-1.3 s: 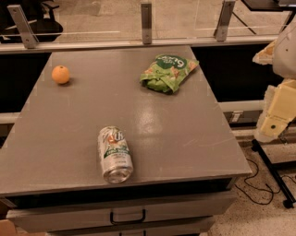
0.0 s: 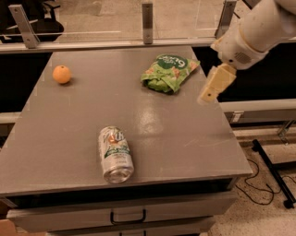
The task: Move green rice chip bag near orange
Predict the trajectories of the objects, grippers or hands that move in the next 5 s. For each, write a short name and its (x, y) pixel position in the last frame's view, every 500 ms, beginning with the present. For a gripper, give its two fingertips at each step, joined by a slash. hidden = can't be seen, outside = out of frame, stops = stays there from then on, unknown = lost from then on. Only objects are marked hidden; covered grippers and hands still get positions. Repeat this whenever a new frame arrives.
green rice chip bag: (168, 73) (168, 73) (168, 73) (168, 73) (168, 73) (169, 67) (173, 60) (172, 47) (173, 43) (151, 44) (129, 44)
robot gripper: (201, 101)/(212, 47) (177, 85)/(196, 44) (166, 81)/(189, 46) (159, 84)/(183, 51) (153, 84)/(177, 56) (158, 77)/(174, 59) (166, 68)/(173, 58) (168, 56)/(173, 48) (169, 52)/(174, 44) (148, 53)/(153, 45) (127, 54)/(131, 45)

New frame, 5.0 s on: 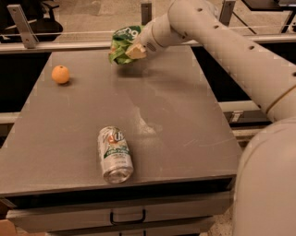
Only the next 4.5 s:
green rice chip bag: (129, 44) (121, 47) (113, 49) (103, 55) (93, 62) (92, 64) stops
robot gripper: (127, 54)/(131, 45) (120, 56)/(125, 46) (114, 58)/(118, 47) (105, 64)/(109, 52) (96, 70)/(99, 58) (95, 73)/(98, 59) (94, 78)/(97, 58) (106, 77)/(117, 35) (131, 65)/(156, 15) (151, 52)/(187, 3)

